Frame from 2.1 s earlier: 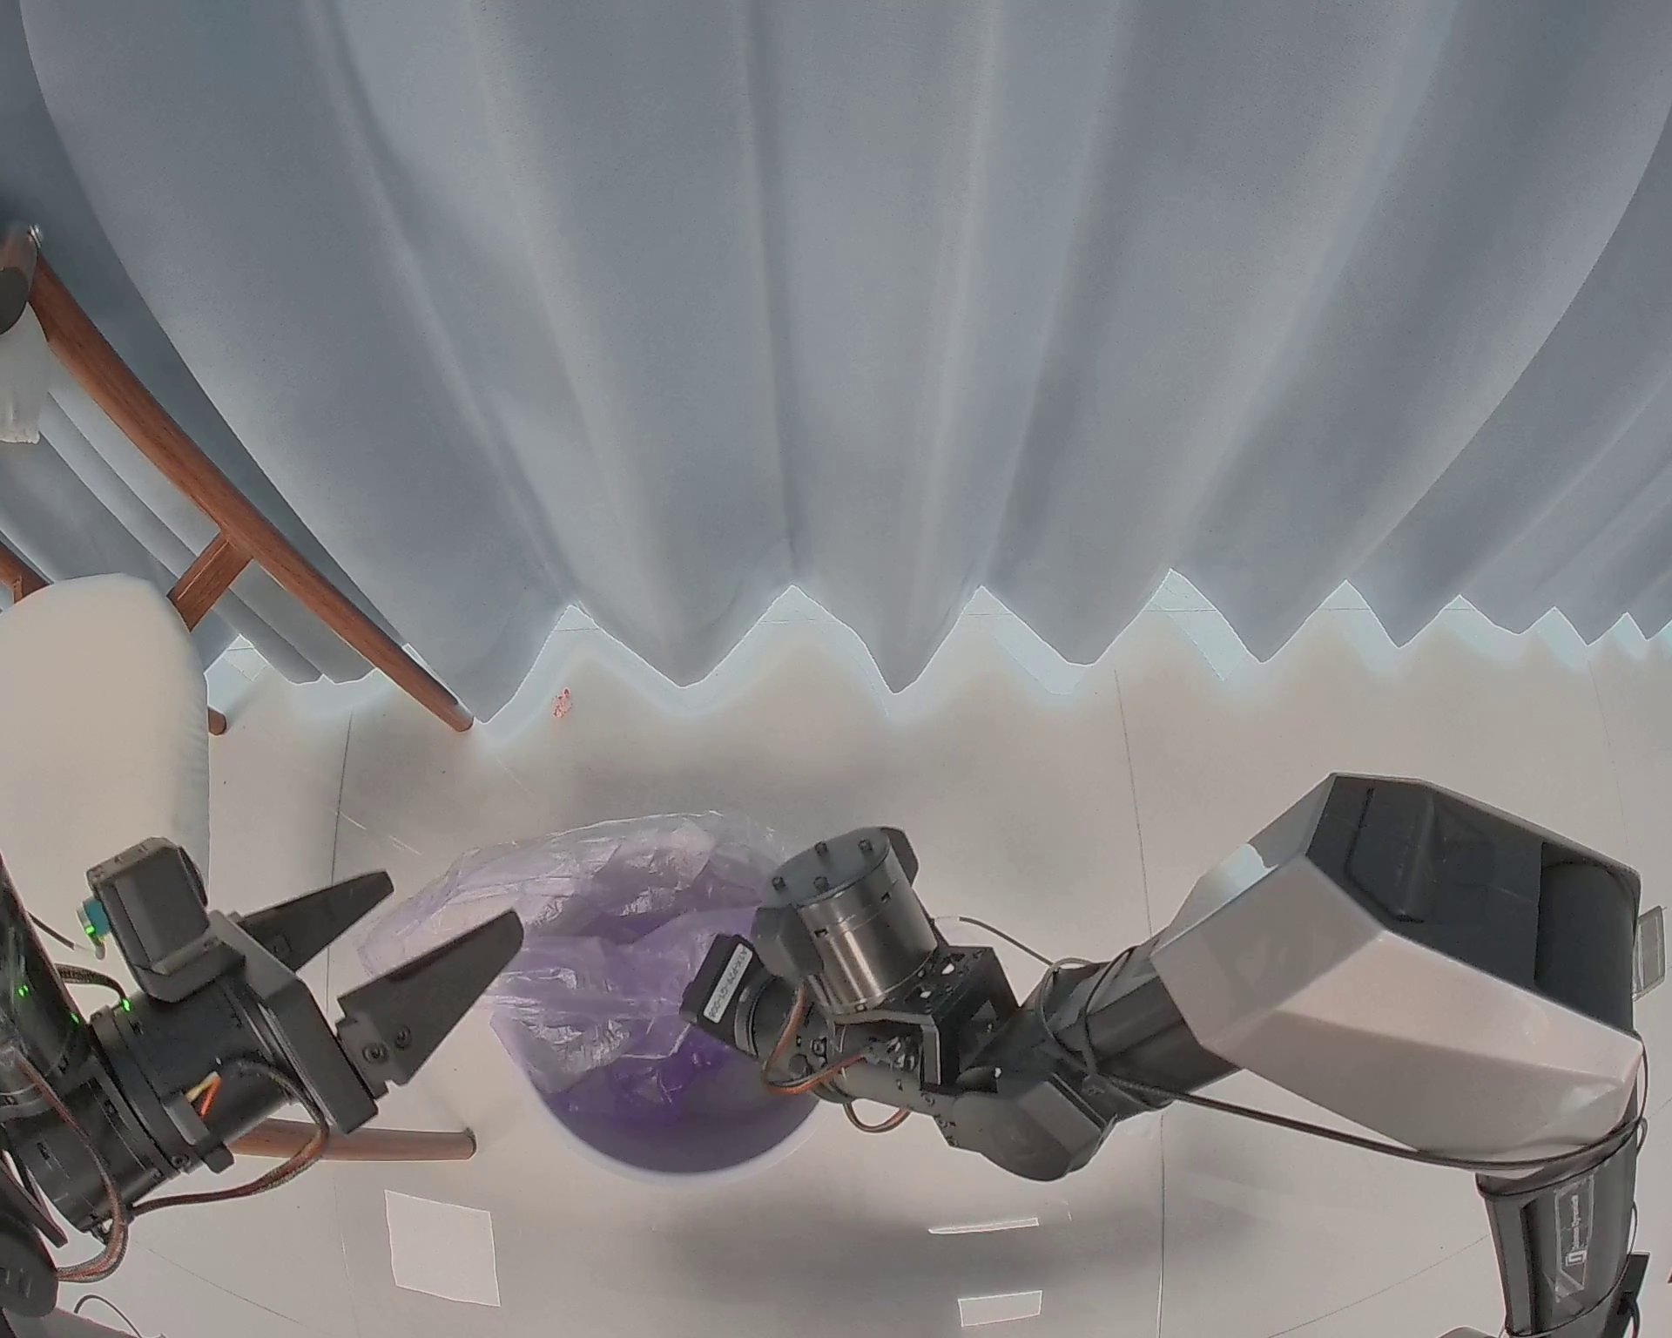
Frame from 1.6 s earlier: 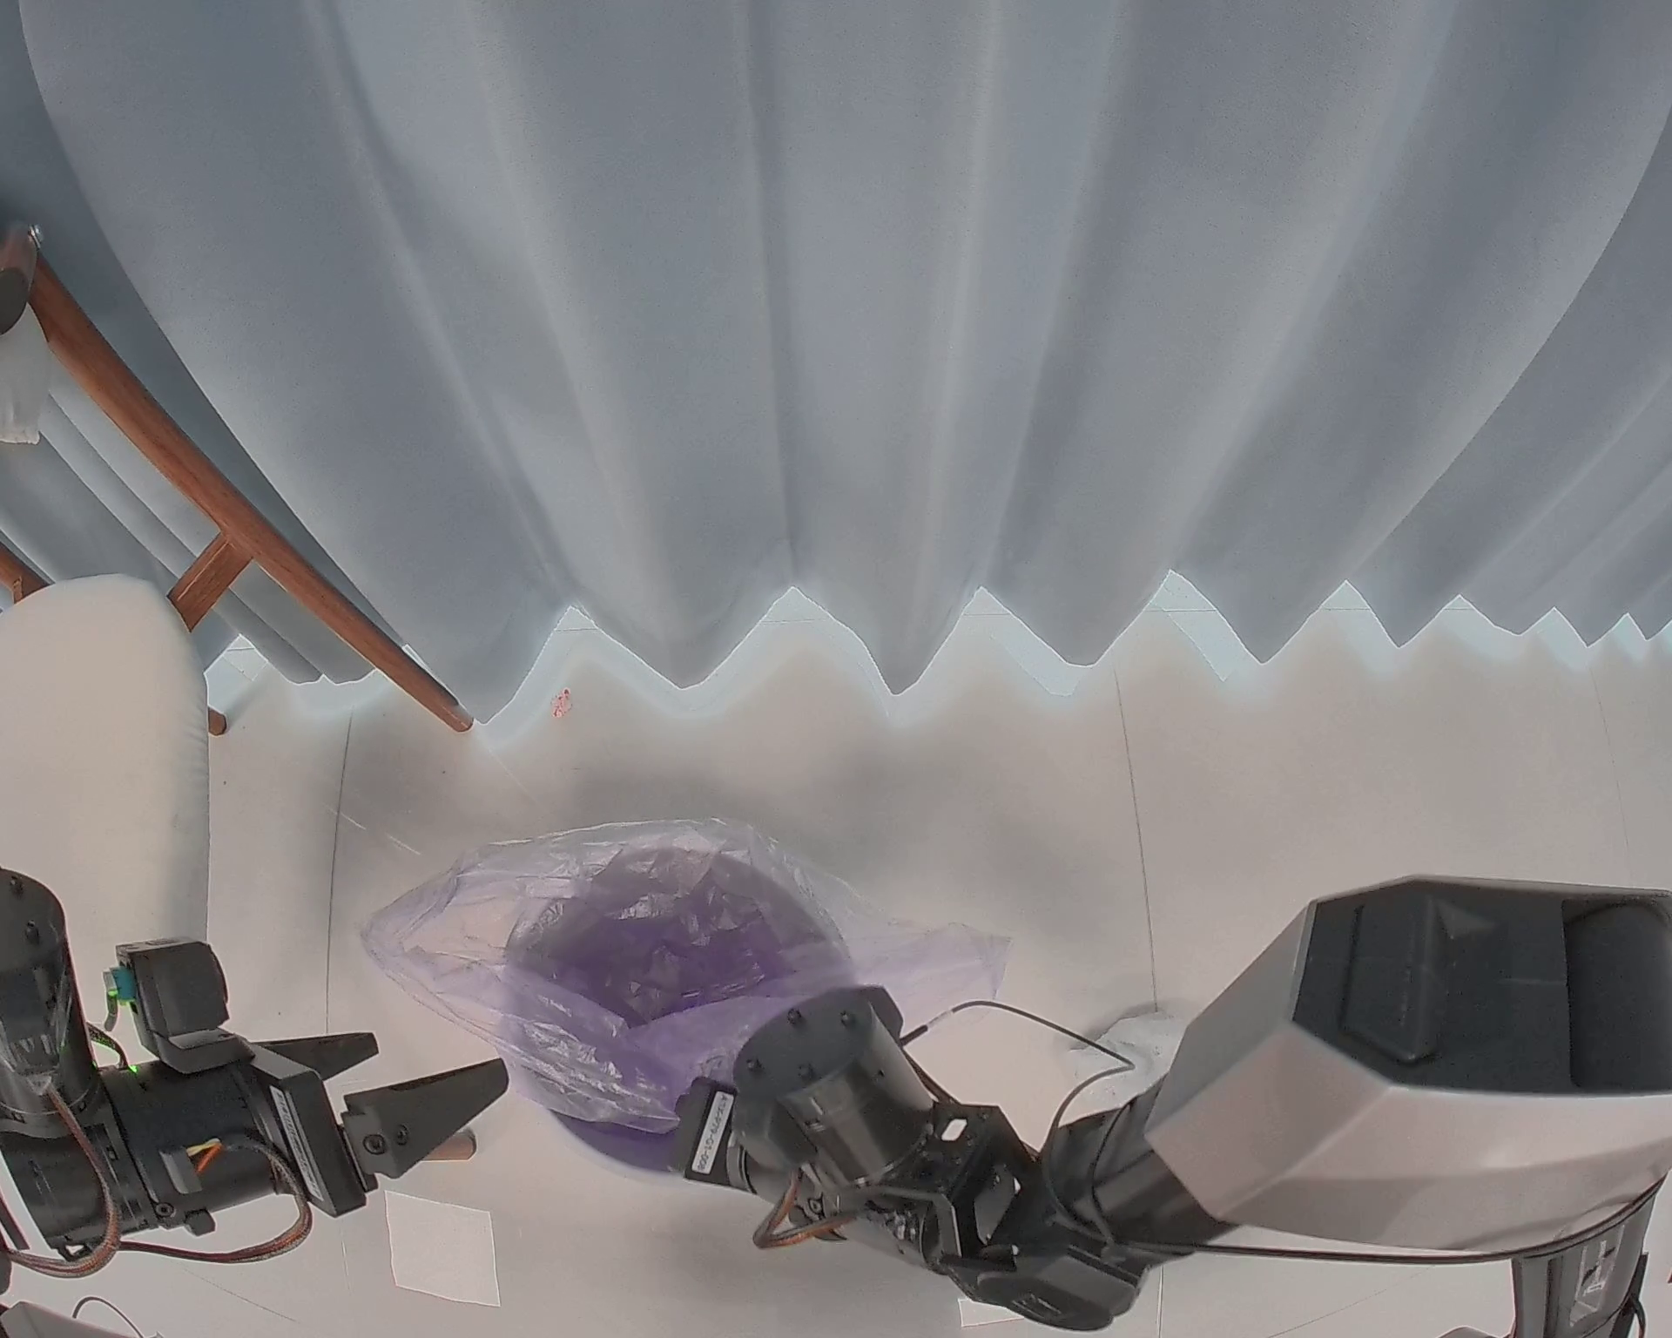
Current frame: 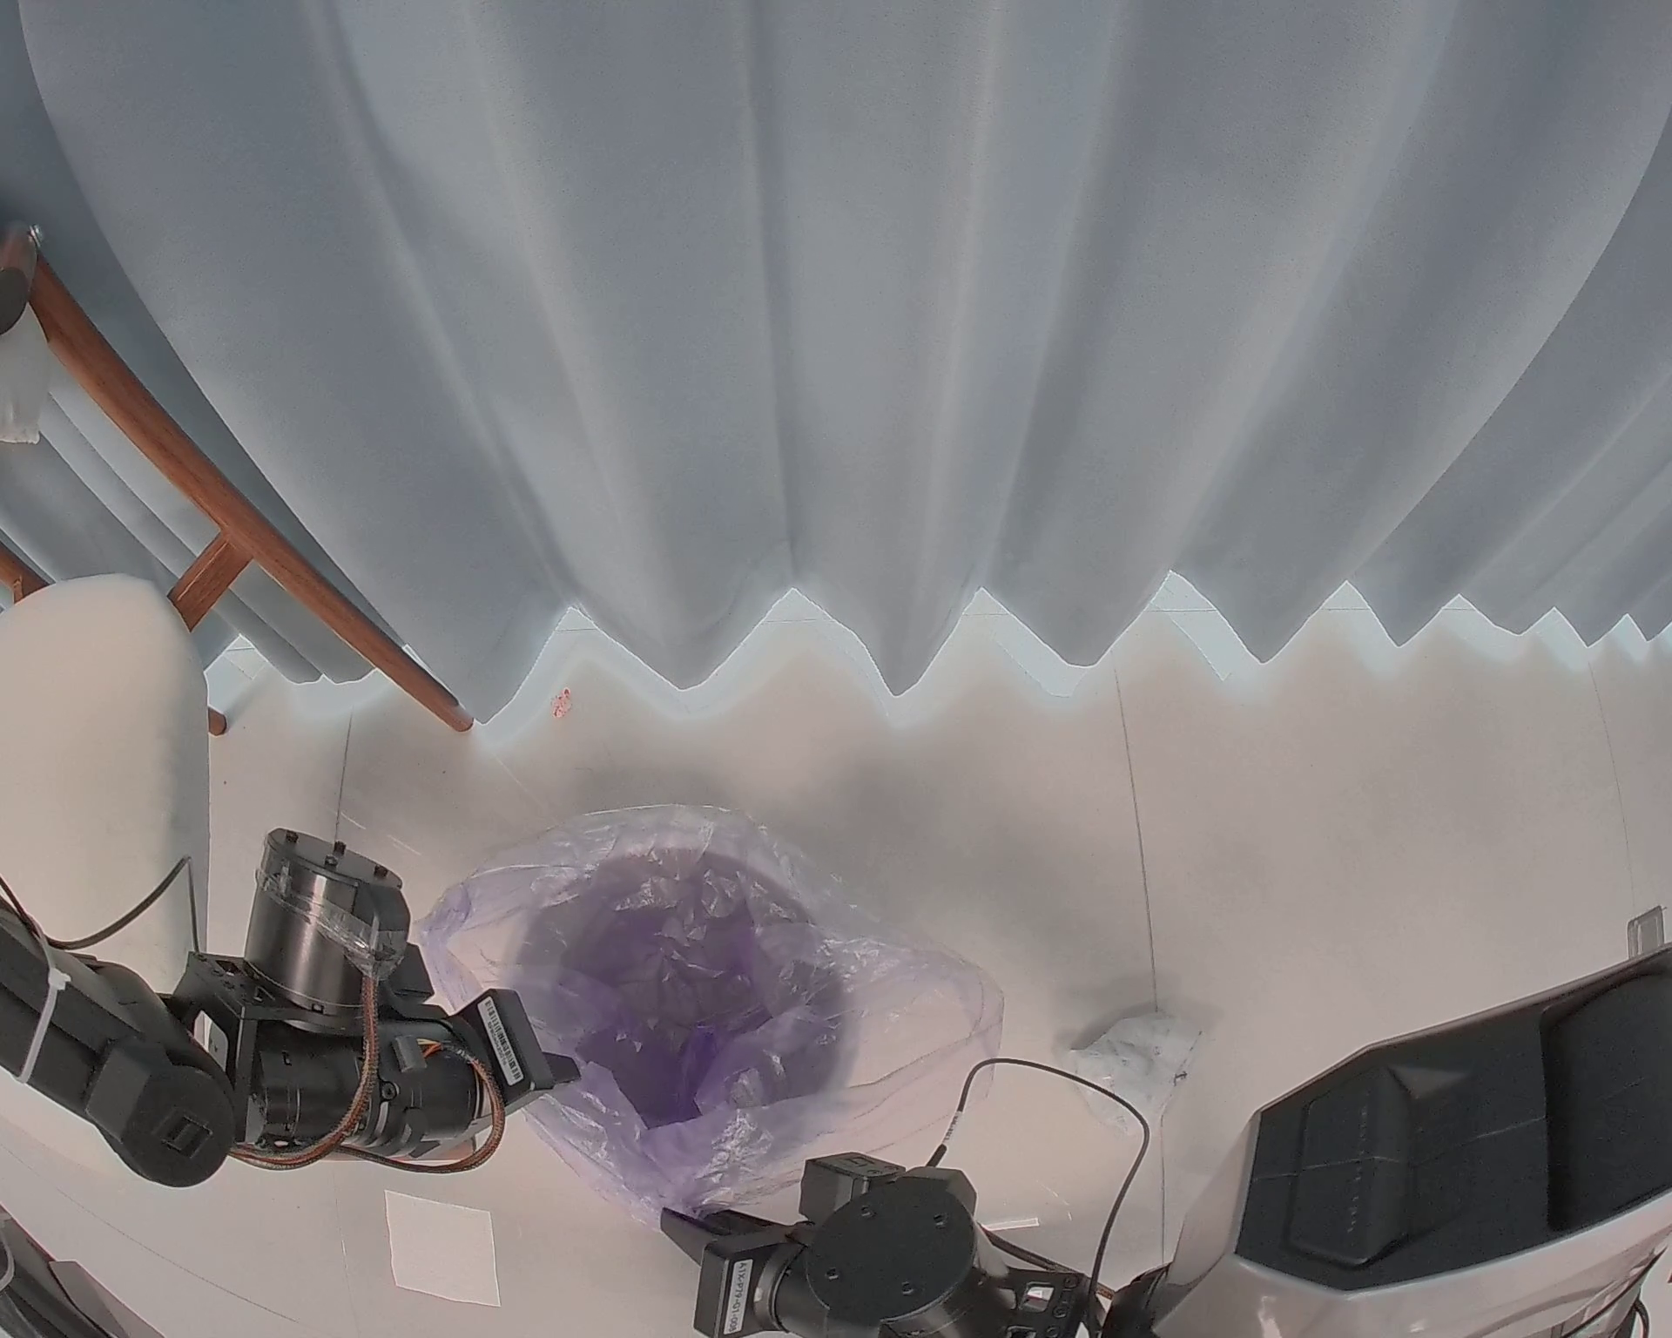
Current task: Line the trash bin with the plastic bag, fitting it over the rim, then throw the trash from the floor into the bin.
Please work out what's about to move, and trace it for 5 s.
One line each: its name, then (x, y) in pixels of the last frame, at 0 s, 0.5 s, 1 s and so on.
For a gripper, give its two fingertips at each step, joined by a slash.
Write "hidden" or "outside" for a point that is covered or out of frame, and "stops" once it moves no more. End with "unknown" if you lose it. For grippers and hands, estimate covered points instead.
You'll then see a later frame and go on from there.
purple translucent plastic bag: (700, 1006) (696, 1004) (694, 999) (691, 988) (688, 971) (686, 953) (685, 936) (693, 946) (691, 928) stops
crumpled white paper: (1136, 1066) (1136, 1066) (1136, 1066) hidden hidden hidden (1126, 985) stops
robot's left gripper: (570, 1074)/(576, 1070) (556, 1103)/(562, 1100) (532, 1105)/(537, 1102) (519, 1115)/(524, 1113) (495, 1077)/(499, 1074) (490, 1050)/(495, 1048) (501, 1074)/(505, 1073) (508, 1129)/(513, 1128) (506, 1111)/(511, 1110) (466, 1087)/(540, 1069) (443, 1025)/(560, 1007)
robot's right gripper: (674, 1218)/(693, 1216) (692, 1229)/(821, 1219) (756, 1098)/(868, 1128) (845, 1080)/(853, 1083) (838, 1073)/(844, 1075) (806, 1034)/(813, 1036) (812, 1090)/(819, 1091) (817, 1098)/(823, 1098) (829, 1040)/(835, 1041) (798, 1043)/(877, 1044) (841, 1180)/(944, 1149)

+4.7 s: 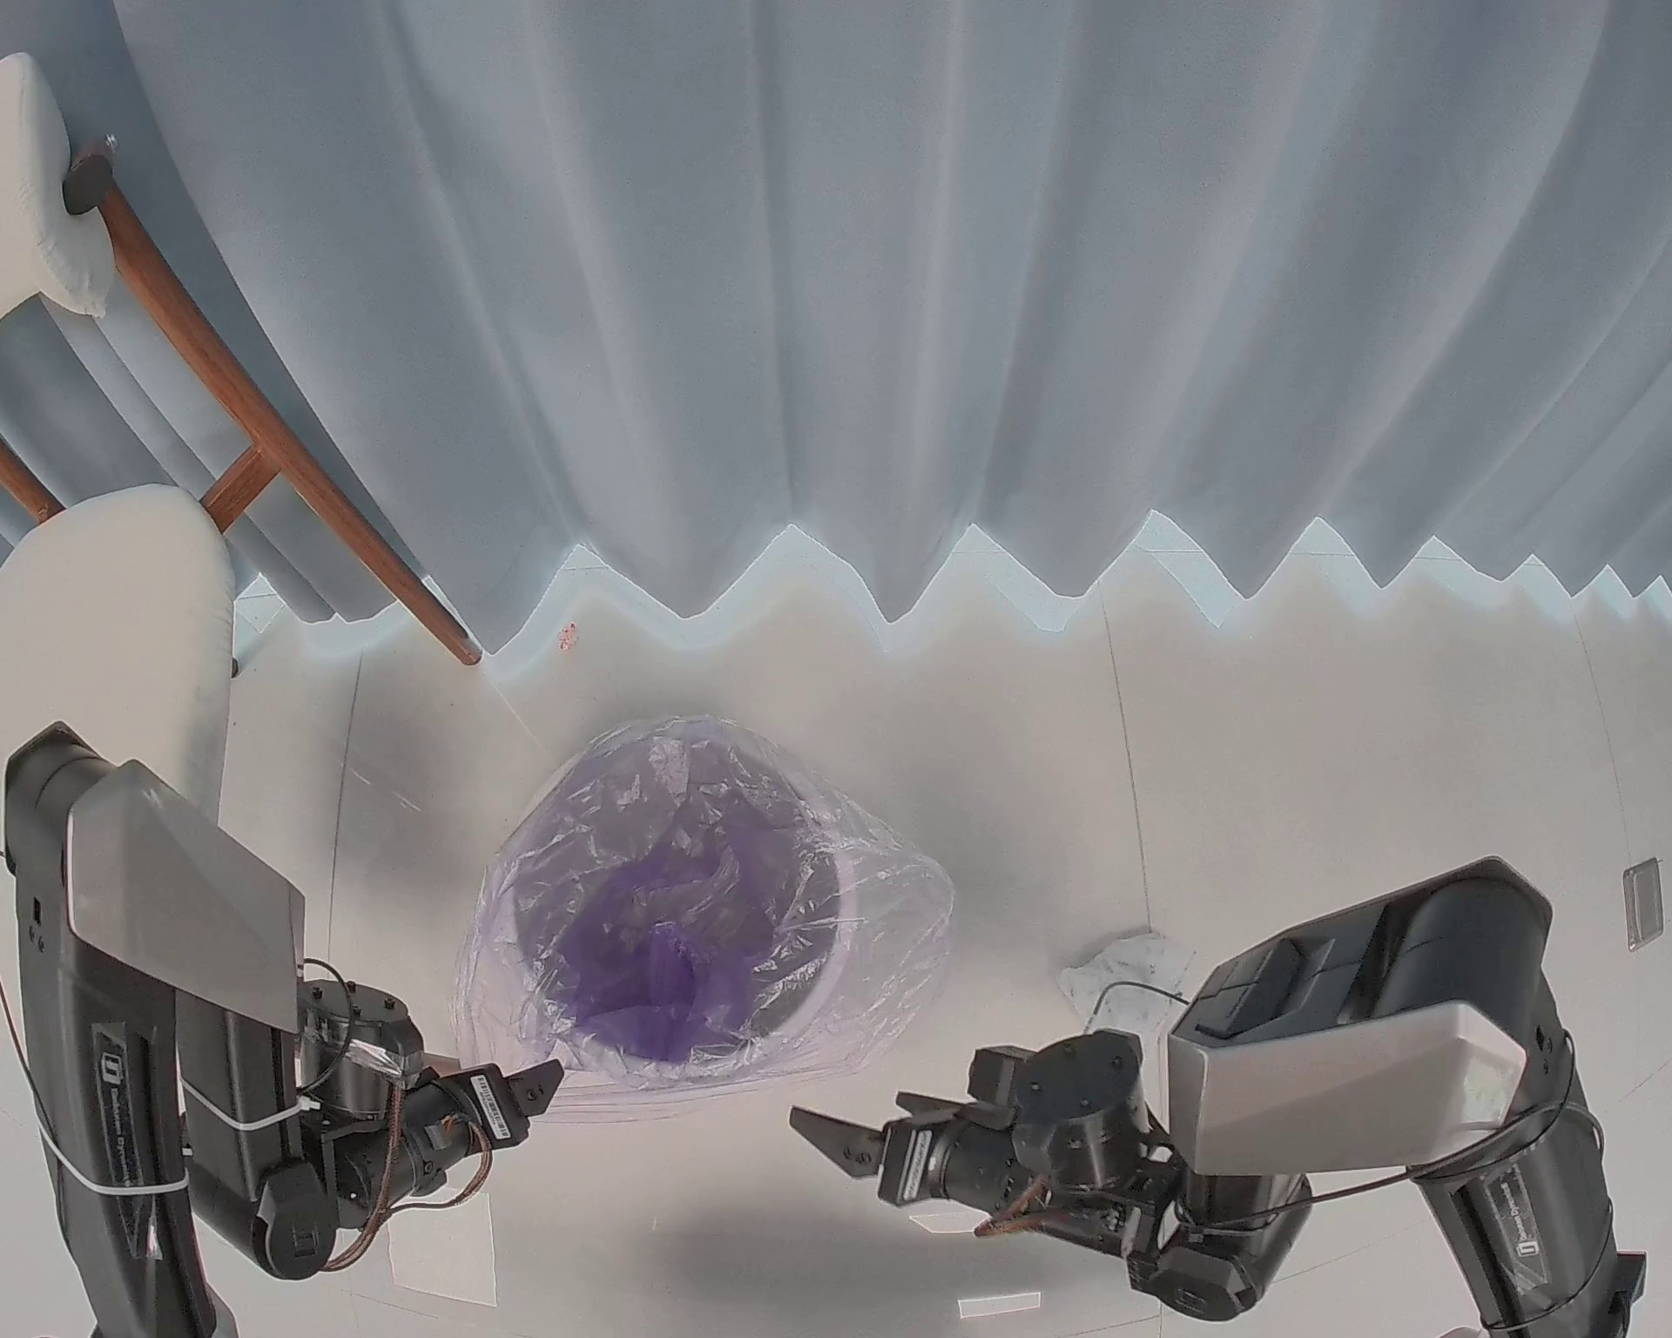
purple translucent plastic bag: (690, 920) (690, 920) (698, 1003) (697, 1024) (696, 1045) (695, 1060) (695, 1056) (664, 1024) stops
crumpled white paper: (1126, 985) (1126, 985) (1126, 1048) (1125, 1068) (1124, 1087) (1123, 1103) stops
robot's left gripper: (449, 1093)/(553, 1070) (431, 953)/(557, 944) (344, 939)/(484, 986) (374, 995)/(495, 1053) (430, 931)/(560, 981) (506, 892)/(629, 950) (577, 929)/(583, 932) (498, 849)/(504, 851) (508, 846)/(514, 848) (447, 853)/(560, 885) (393, 896)/(507, 913)
robot's right gripper: (801, 1112)/(904, 1100) (852, 1155)/(955, 1118) (981, 1017)/(1058, 987) (1004, 988)/(1073, 961) (991, 1016)/(1060, 985) (993, 1016)/(1061, 982) (991, 1018)/(1060, 984) (994, 1009)/(1062, 976) (993, 1011)/(1062, 979) (988, 1019)/(1058, 987) (979, 1031)/(1052, 998)

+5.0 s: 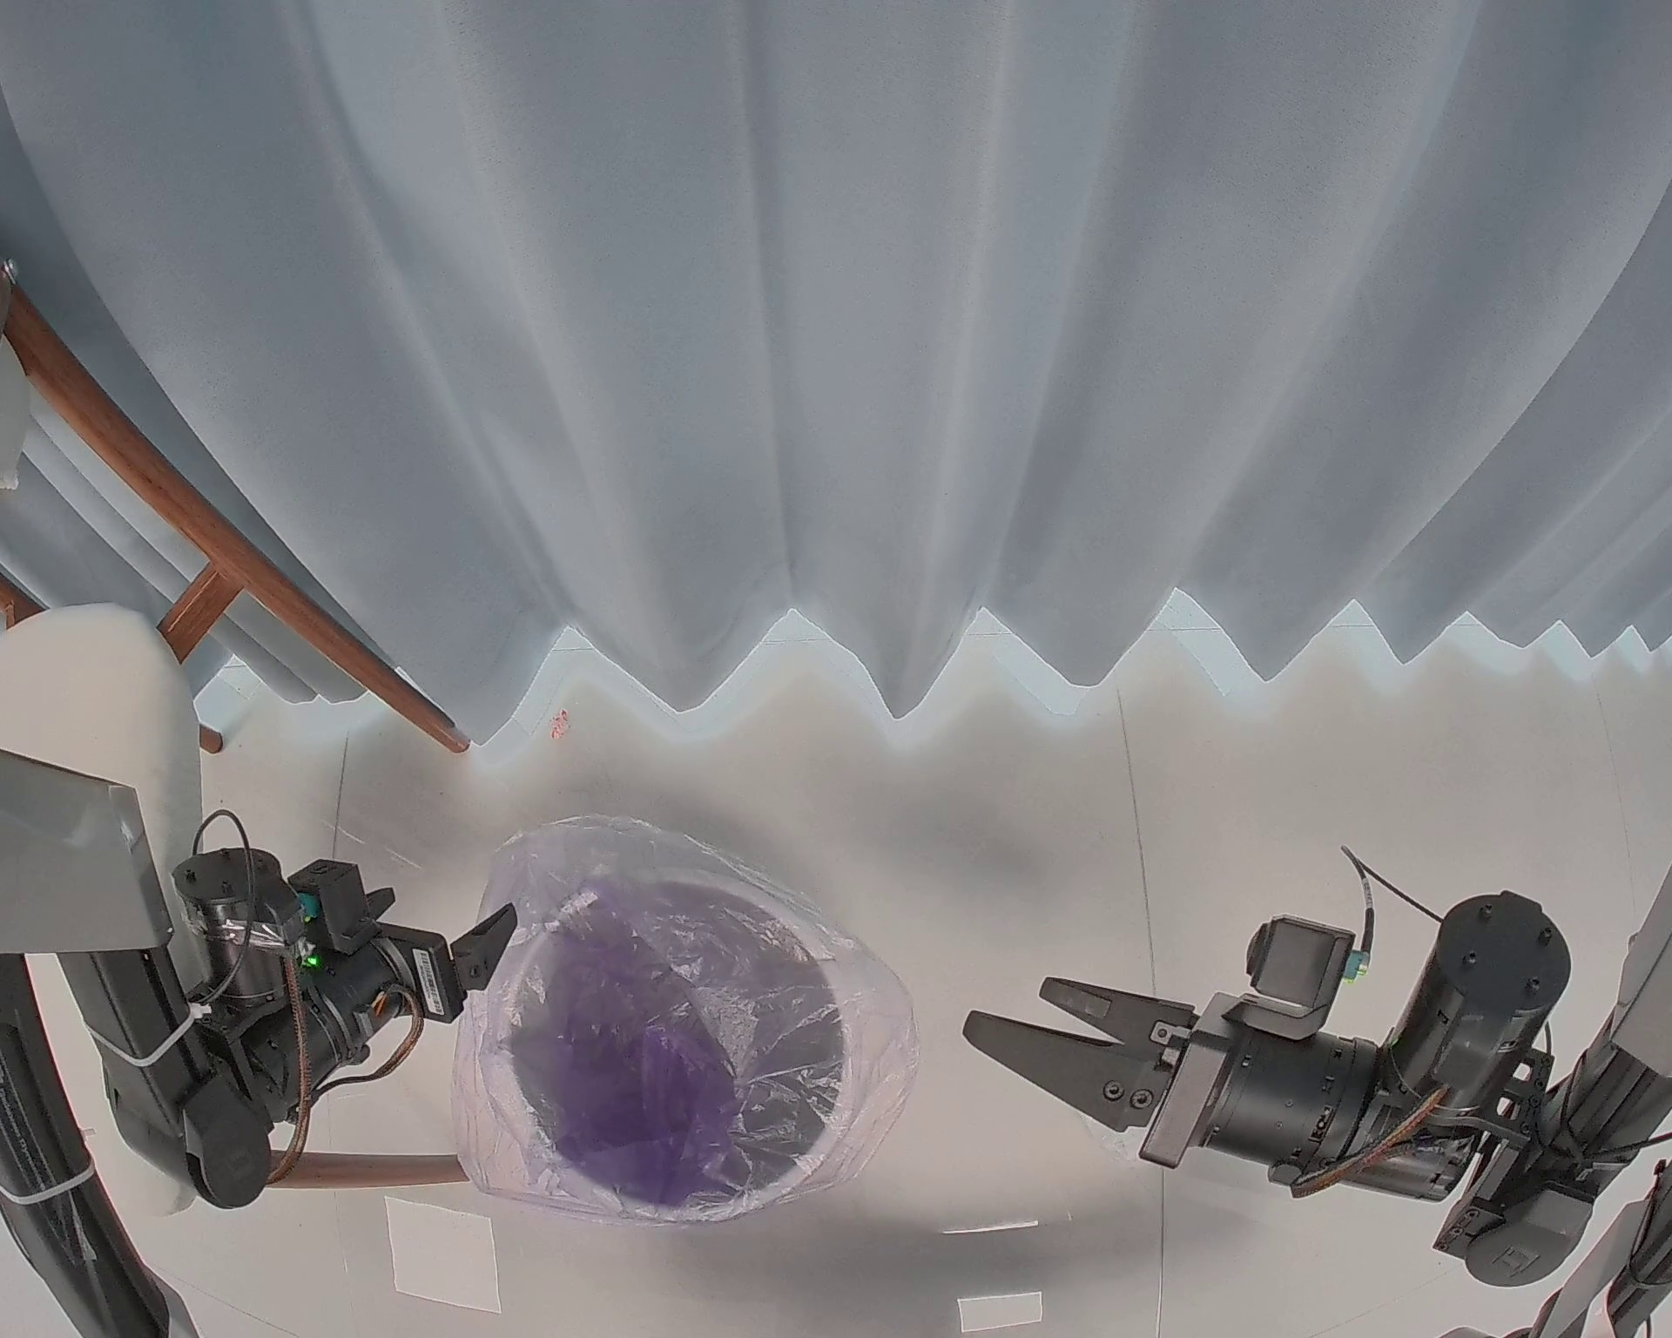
purple translucent plastic bag: (669, 1027) (687, 1040) (692, 1043) (692, 1043) (692, 1043) (692, 1043) (691, 1043) (691, 1041) (702, 1034) stops
robot's left gripper: (393, 896)/(507, 913) (416, 918)/(524, 917) (425, 923)/(531, 920) (415, 746)/(535, 745) (396, 510)/(517, 524) (321, 489)/(446, 517) (338, 518)/(465, 554) (339, 525)/(466, 563) stops
robot's right gripper: (979, 1031)/(1052, 998) (978, 1033)/(1051, 1000) (973, 1041)/(1048, 1008) (962, 1050)/(1043, 1018) (886, 1028)/(1003, 969) (821, 1010)/(931, 956) (836, 1022)/(907, 984) (874, 992)/(880, 989) (910, 937)/(916, 935) (907, 996)/(912, 994) (905, 1014)/(911, 1013)

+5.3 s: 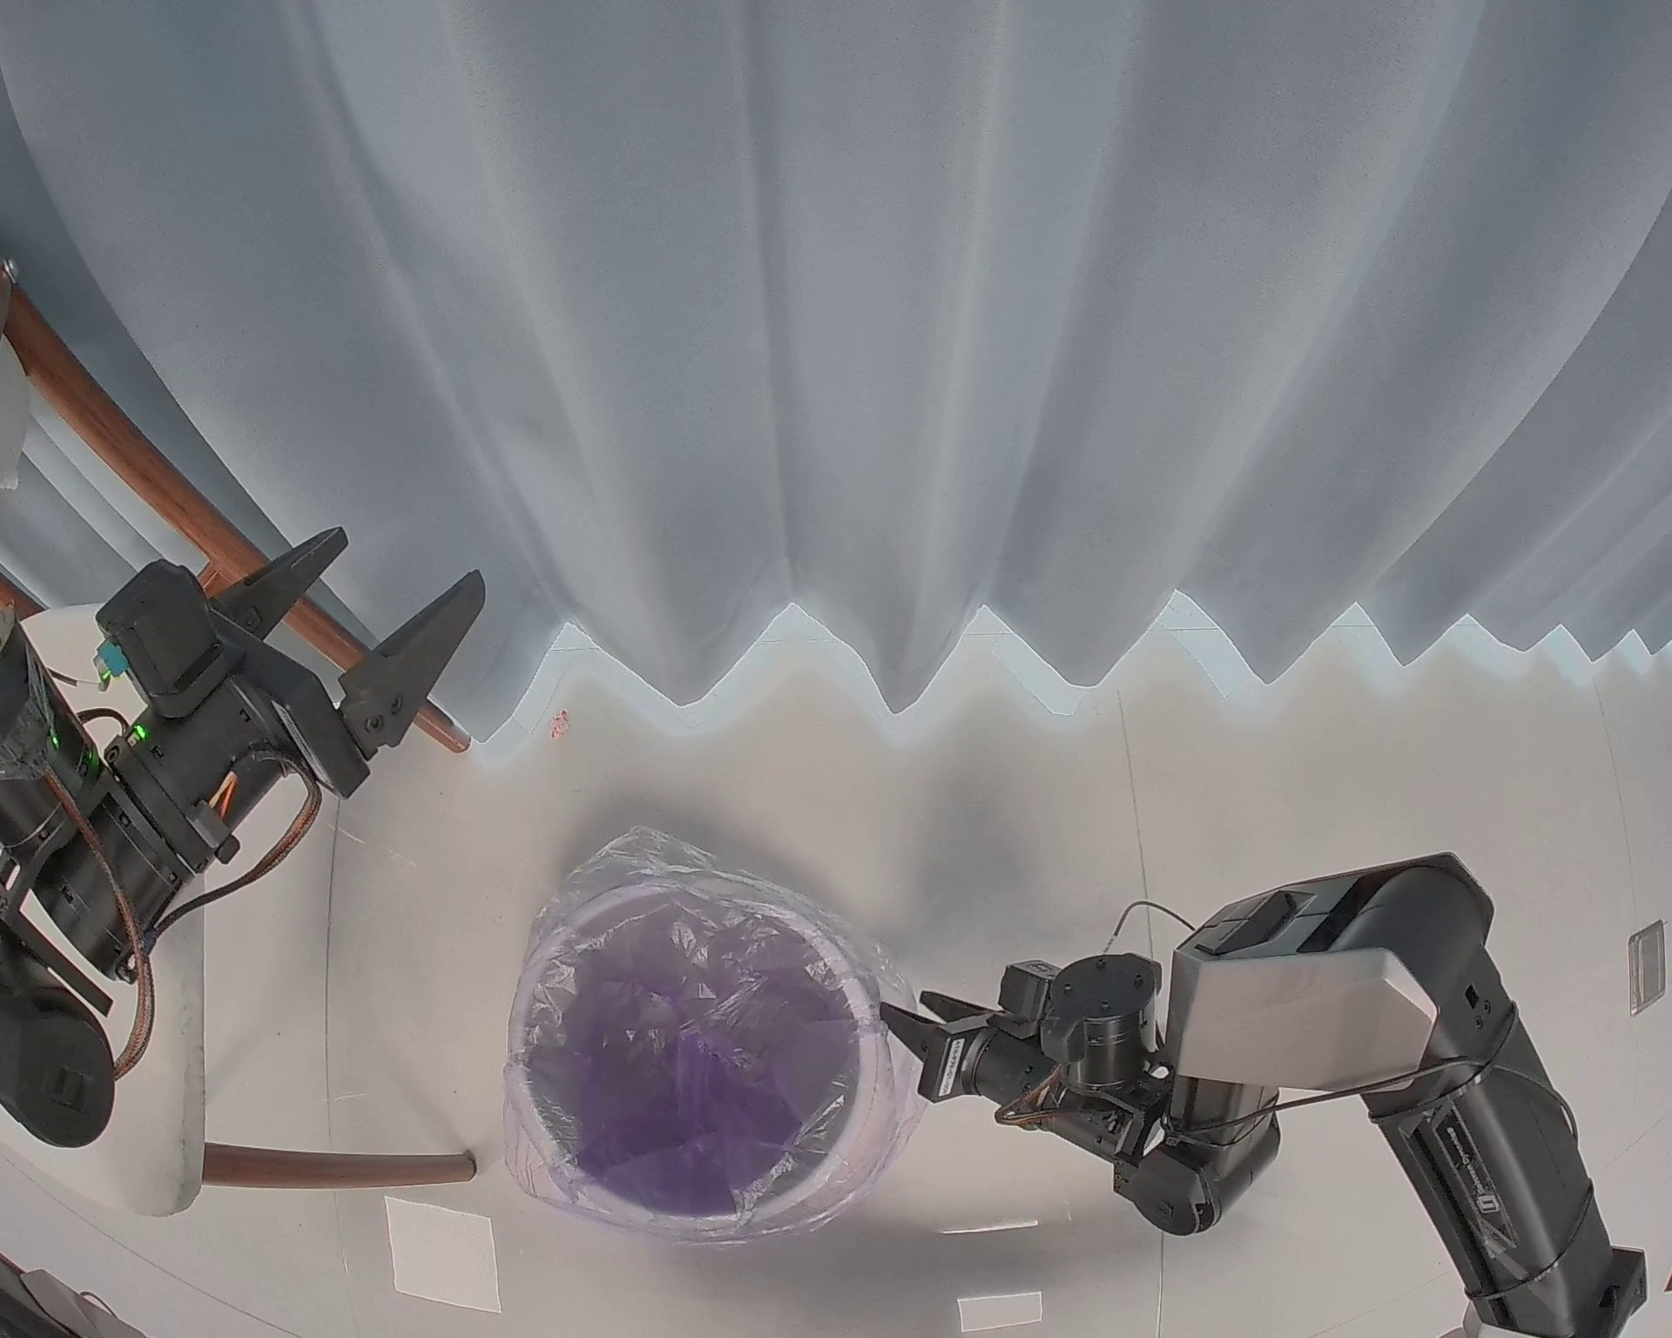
purple translucent plastic bag: (708, 1043) (713, 1043) (713, 1105) (713, 1114) (711, 1113) (708, 1109) (712, 1107) (718, 1107) (718, 1109) (716, 1091) (713, 990)
crumpled white paper: hidden (1123, 1103) (1126, 1147) hidden hidden hidden hidden (1126, 1155) (1127, 1151) (1131, 1128) (1123, 1048)
robot's left gripper: (340, 538)/(469, 583) (323, 550)/(450, 595) (328, 607)/(434, 694) (333, 616)/(428, 731) (336, 636)/(433, 752) (326, 630)/(426, 735) (324, 628)/(423, 733) (319, 627)/(418, 730) (316, 629)/(415, 733) (313, 582)/(412, 630) (346, 635)/(458, 639)
robot's right gripper: (891, 1011)/(927, 1004) (883, 929)/(987, 883) (820, 918)/(926, 839) (733, 993)/(831, 895) (722, 1037)/(811, 942) (764, 982)/(770, 977) (762, 956)/(767, 954) (793, 919)/(798, 919) (765, 913)/(835, 912) (855, 863)/(936, 879) (957, 832)/(1039, 848)

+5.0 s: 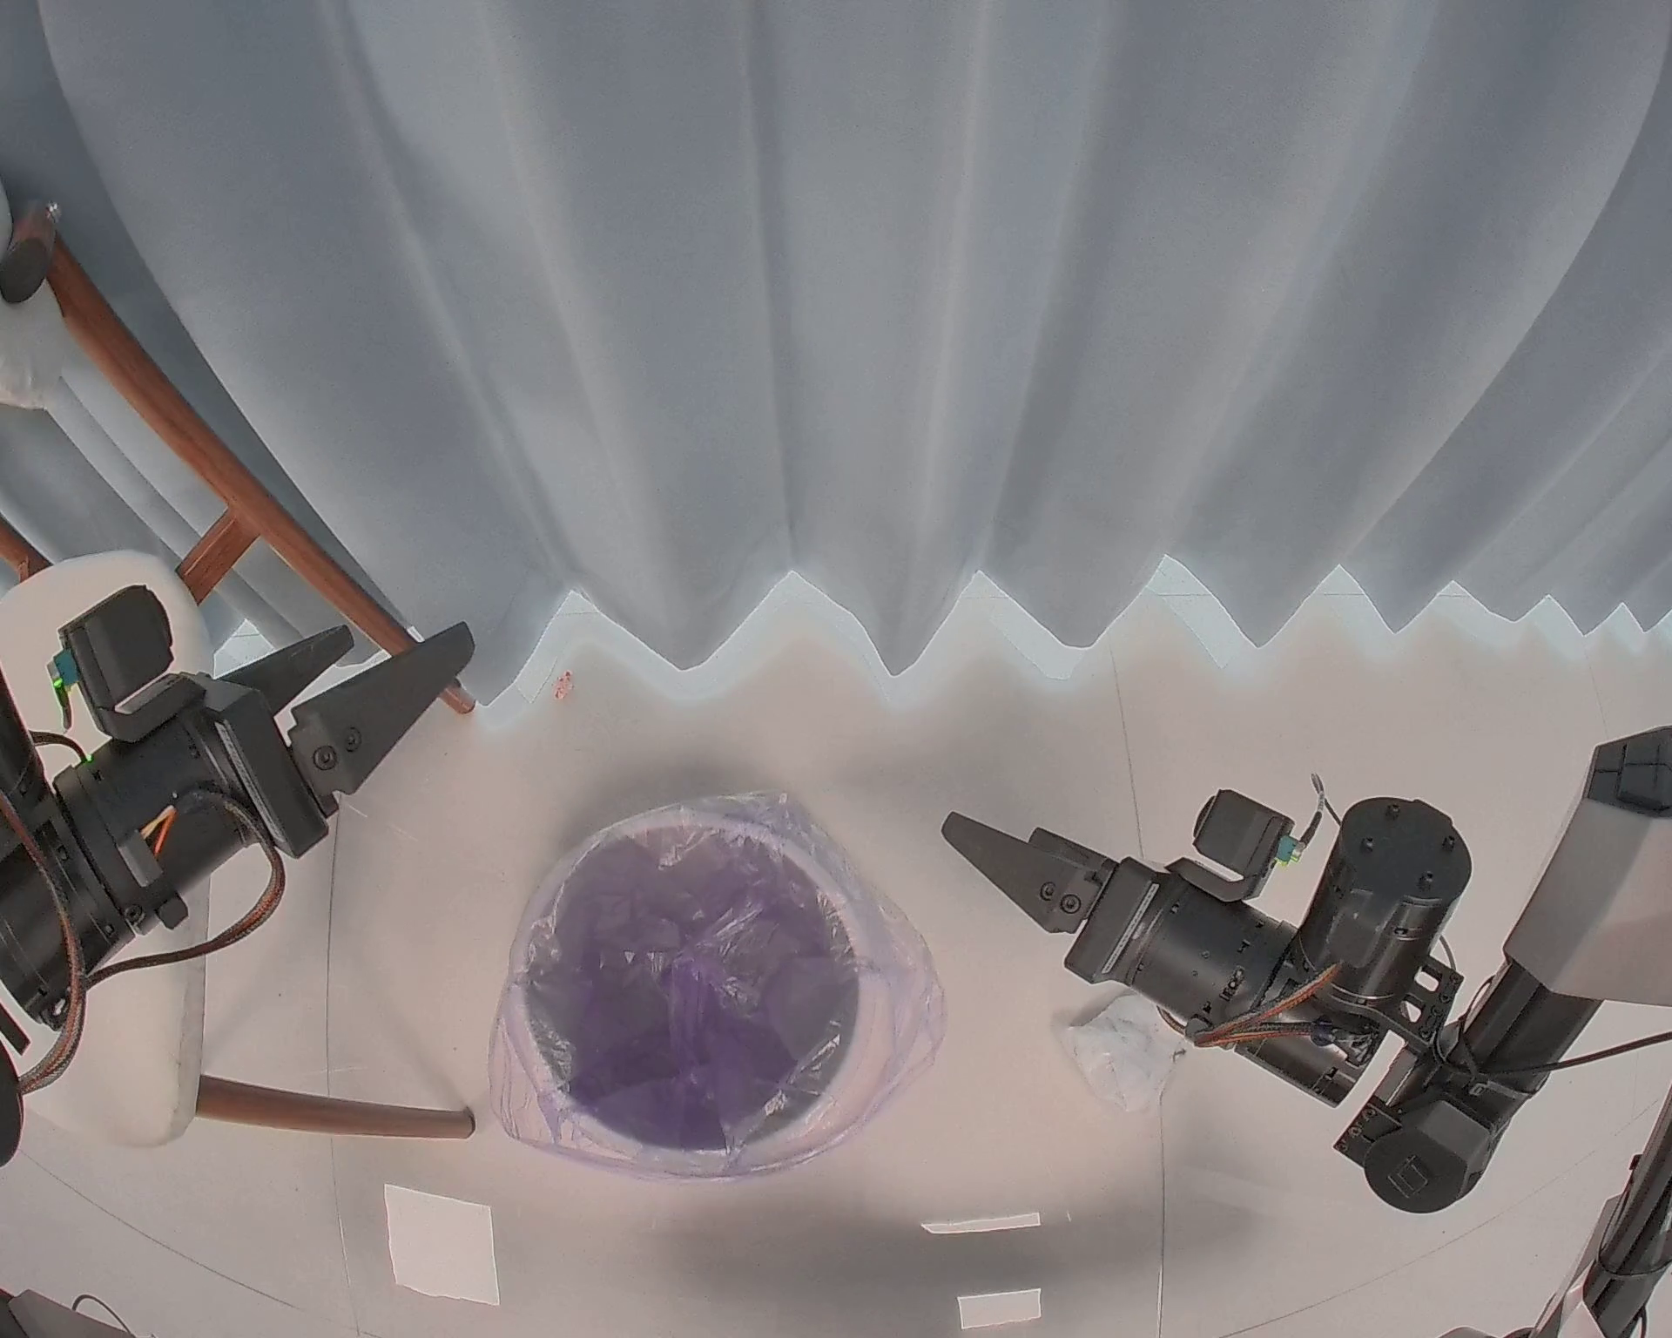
purple translucent plastic bag: (713, 990) (711, 889) (711, 878) (711, 878) (711, 878) (673, 877) (578, 876) (534, 884) (530, 848) (534, 810) (537, 773)
crumpled white paper: (1123, 1048) (1118, 972) (1118, 962) (1118, 962) (1118, 962) (1084, 967) (999, 980) (959, 991) (949, 968) (939, 935) (927, 901)
robot's left gripper: (346, 635)/(458, 639) (414, 712)/(519, 692) (519, 711)/(608, 666) (582, 830)/(682, 813) (520, 670)/(609, 641) (285, 453)/(318, 381) (225, 398)/(245, 326) (202, 387)/(221, 307) (206, 385)/(211, 295) (202, 393)/(206, 308) (198, 392)/(200, 307)
robot's right gripper: (957, 832)/(1039, 848) (962, 826)/(1043, 842) (962, 833)/(1044, 848) (989, 831)/(1072, 849) (1044, 850)/(1146, 877) (989, 853)/(1101, 864) (975, 897)/(1085, 908) (936, 960)/(1046, 959) (920, 945)/(1029, 945) (907, 913)/(1015, 918) (919, 897)/(981, 905)

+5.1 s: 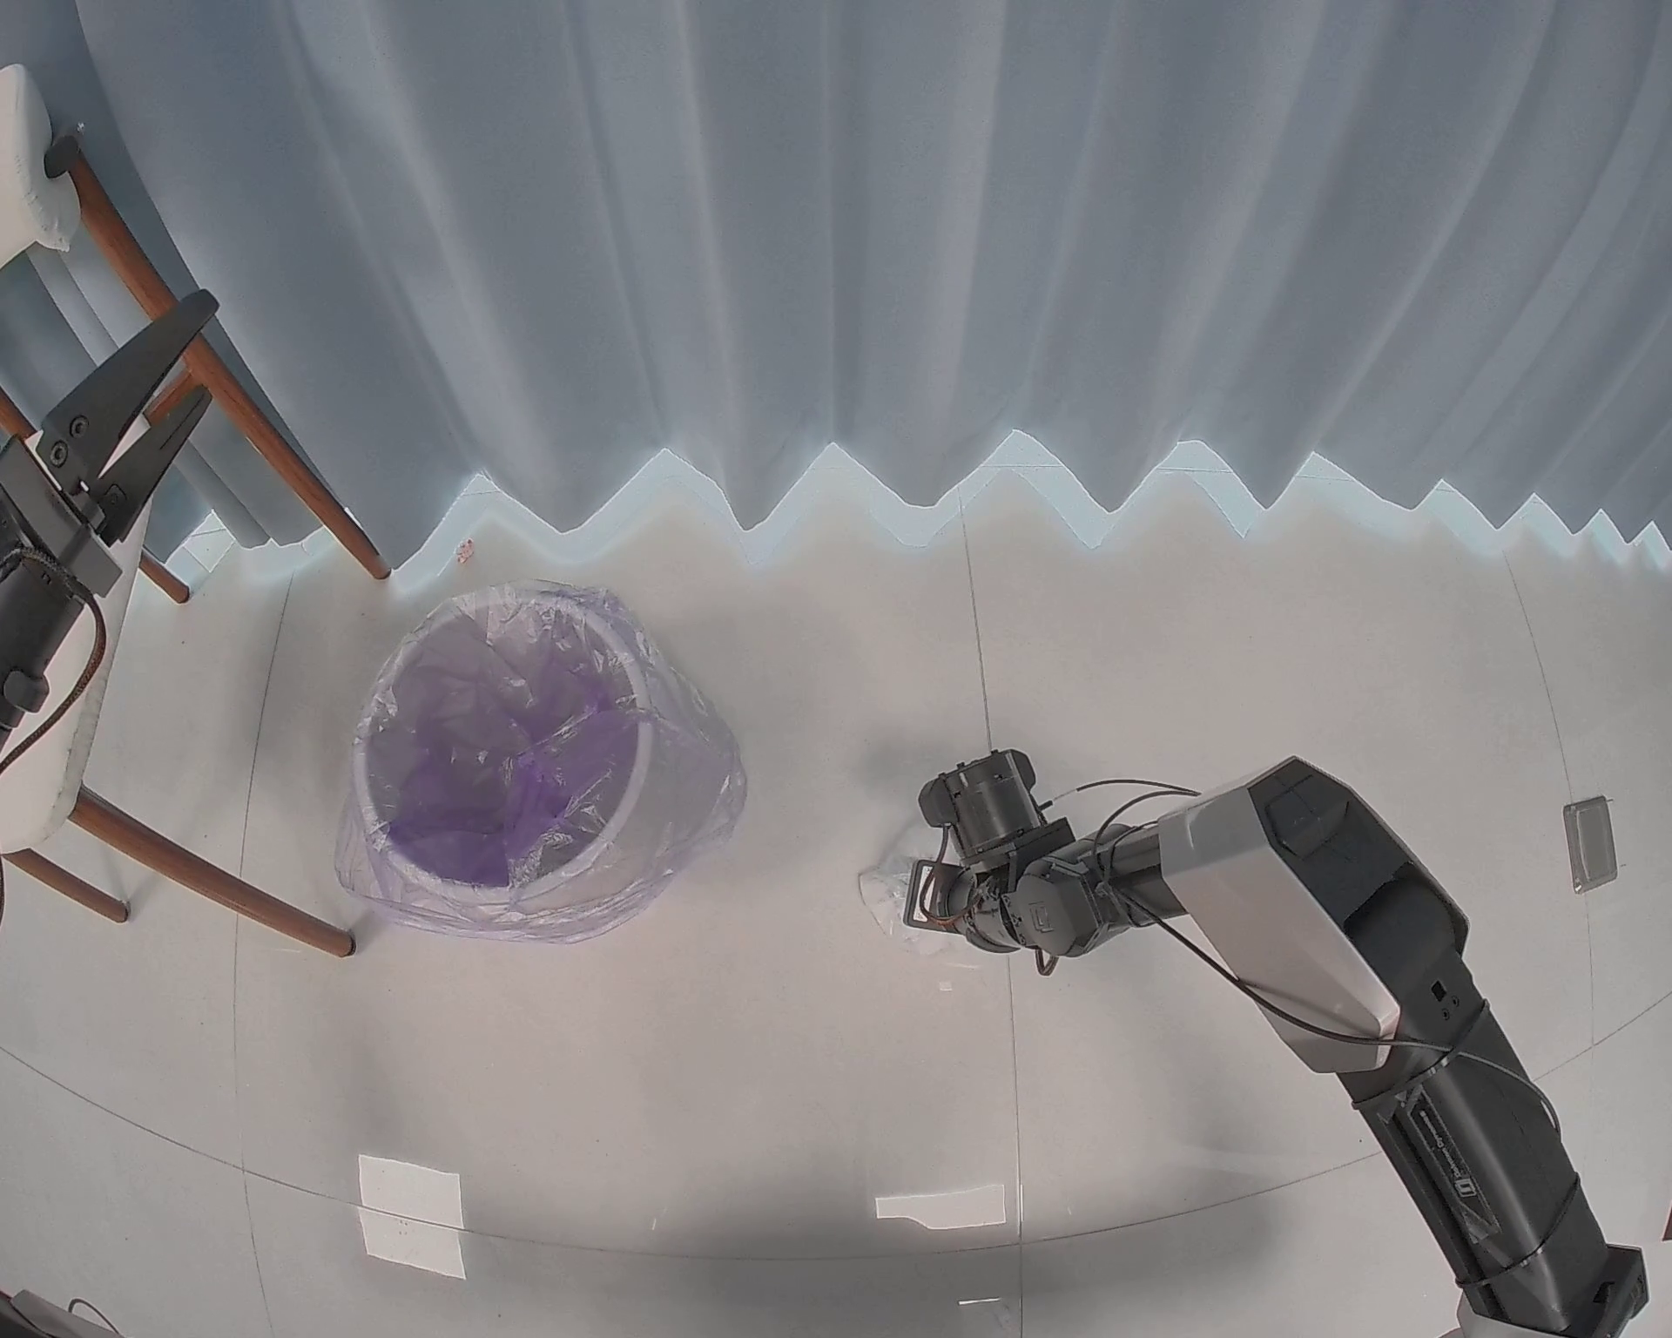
purple translucent plastic bag: (538, 766) (538, 766) (533, 834) (580, 902) (703, 907) (836, 909) (844, 919) (851, 929) stops
crumpled white paper: (925, 894) (917, 847) (870, 852) (776, 912) (763, 928) (786, 902) (803, 923) (819, 945) stops
robot's left gripper: (196, 390)/(198, 305) (195, 407)/(198, 326) (202, 448)/(225, 410) (222, 461)/(240, 444) (217, 461)/(232, 447) (227, 462)/(241, 452) (227, 466)/(242, 457) (231, 474)/(252, 476) (220, 464)/(238, 467) (140, 578)/(137, 611) (79, 958)/(141, 1060)
robot's right gripper: (938, 901)/(962, 904) (942, 866)/(950, 870) (909, 884)/(919, 886) (826, 963)/(837, 961) (808, 968)/(819, 967) (830, 938)/(840, 936) (868, 938)/(877, 937) (826, 947)/(923, 937) (840, 886)/(966, 875) (1173, 823)/(1304, 799) (1496, 845)/(1593, 831)

